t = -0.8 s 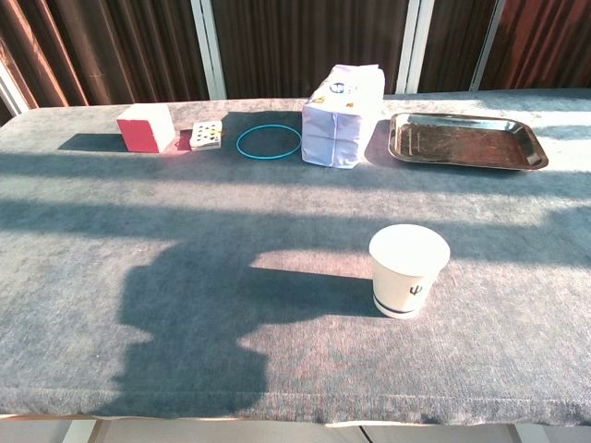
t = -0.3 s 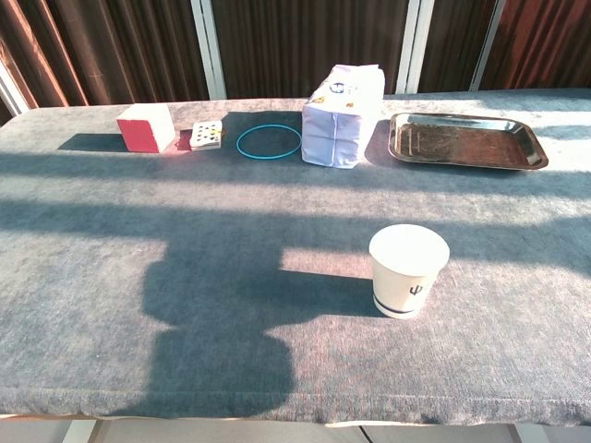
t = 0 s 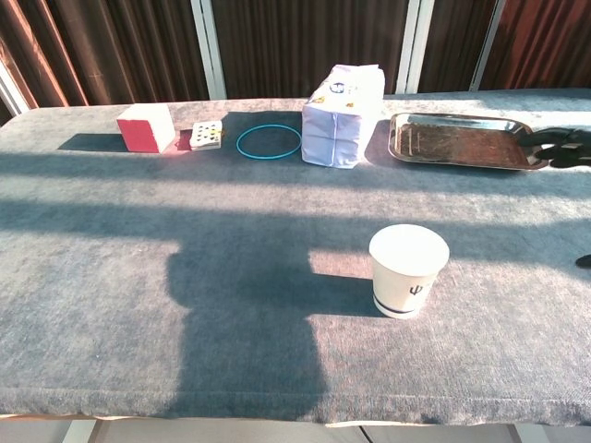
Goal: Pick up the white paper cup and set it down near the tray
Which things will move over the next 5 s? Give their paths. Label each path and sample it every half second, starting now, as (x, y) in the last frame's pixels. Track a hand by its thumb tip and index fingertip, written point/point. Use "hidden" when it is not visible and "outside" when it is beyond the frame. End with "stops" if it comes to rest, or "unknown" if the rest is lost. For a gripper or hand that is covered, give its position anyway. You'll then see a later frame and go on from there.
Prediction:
white paper cup: (408, 269) (408, 269) (408, 269) (411, 261) (437, 233) (486, 220) (493, 227) (501, 238) (506, 243) (508, 227) (517, 193)
five-fingered robot hand: (577, 263)/(519, 141) (489, 285)/(430, 170) (443, 293)/(393, 207) (423, 280)/(397, 223) (441, 255)/(426, 210) (501, 242)/(473, 205) (507, 249)/(446, 181) (526, 254)/(457, 179) (533, 259)/(491, 207) (533, 242)/(504, 202) (532, 196)/(496, 171)

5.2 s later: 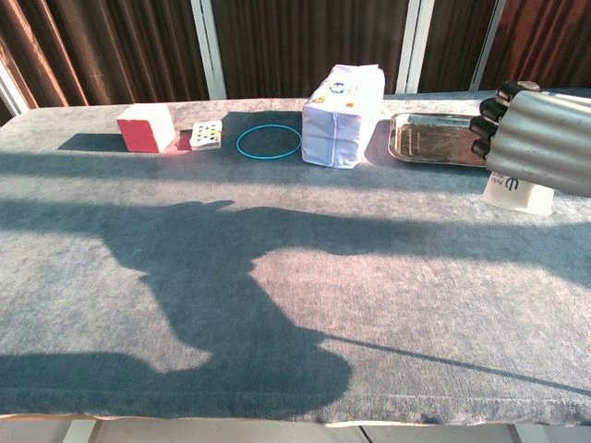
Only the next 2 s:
white paper cup: (522, 178) (513, 205) (513, 219) stops
five-fingered robot hand: (530, 175)/(492, 159) (517, 207)/(479, 194) (520, 213)/(461, 188) (578, 143)/(535, 93) outside

